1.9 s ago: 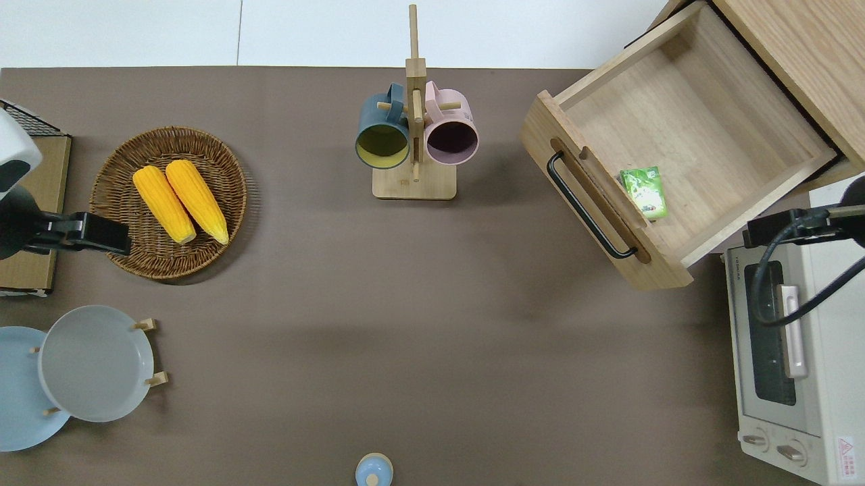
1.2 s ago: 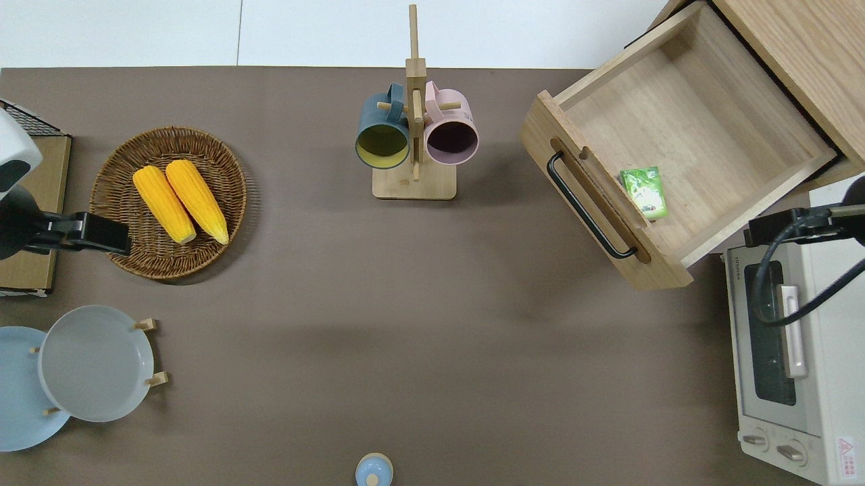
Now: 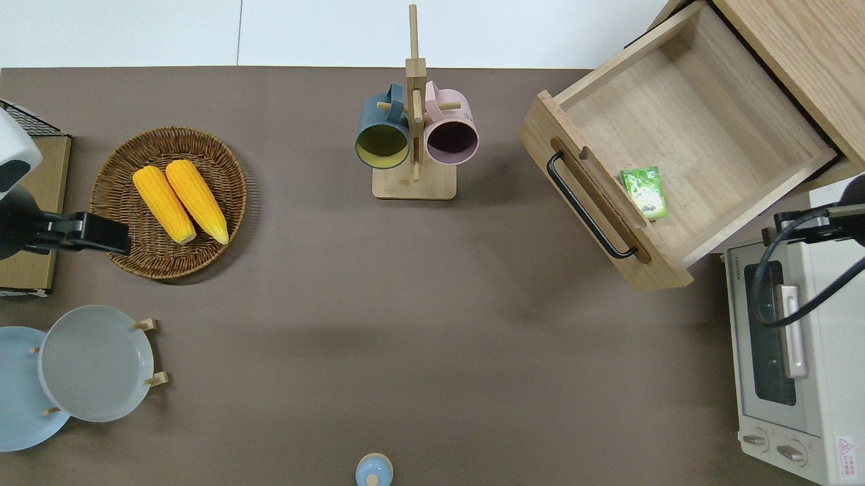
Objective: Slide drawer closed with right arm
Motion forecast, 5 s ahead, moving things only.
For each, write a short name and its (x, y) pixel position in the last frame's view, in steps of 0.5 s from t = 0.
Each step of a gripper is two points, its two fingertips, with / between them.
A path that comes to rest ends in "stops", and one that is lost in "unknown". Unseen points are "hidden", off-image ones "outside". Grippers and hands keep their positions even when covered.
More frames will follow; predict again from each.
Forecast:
wooden drawer with black handle: (680, 143) (680, 143) (680, 143) (680, 143) (680, 143) (680, 143) (680, 143) (680, 143) (685, 139) (708, 123) (737, 103)
right gripper: (776, 220)/(776, 236) (771, 221)/(771, 237) (738, 228)/(738, 245) (682, 240)/(682, 257) (601, 245)/(601, 262) (569, 226)/(576, 238) (574, 214)/(582, 225) (584, 203)/(592, 214) (593, 196)/(601, 207) (617, 178)/(626, 189) (648, 156)/(657, 167)

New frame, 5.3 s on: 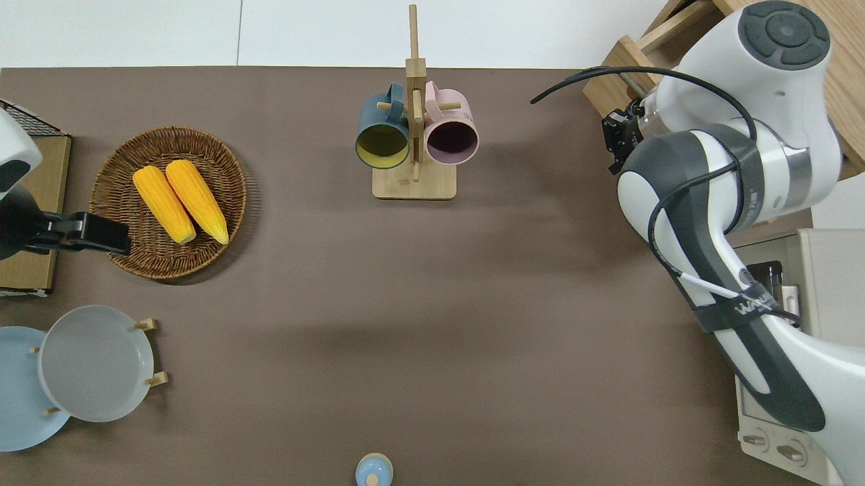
wooden drawer with black handle: (757, 89) (775, 76) (792, 64) (809, 52) (818, 46) stops
right gripper: (669, 142)/(677, 153) (688, 129)/(696, 139) (707, 115)/(715, 126) (724, 103)/(732, 114) (734, 96)/(743, 107) (730, 98)/(739, 109) (707, 111)/(715, 121) (685, 133)/(692, 145) (692, 163)/(696, 178) (706, 190)/(708, 206) (701, 195)/(701, 213)

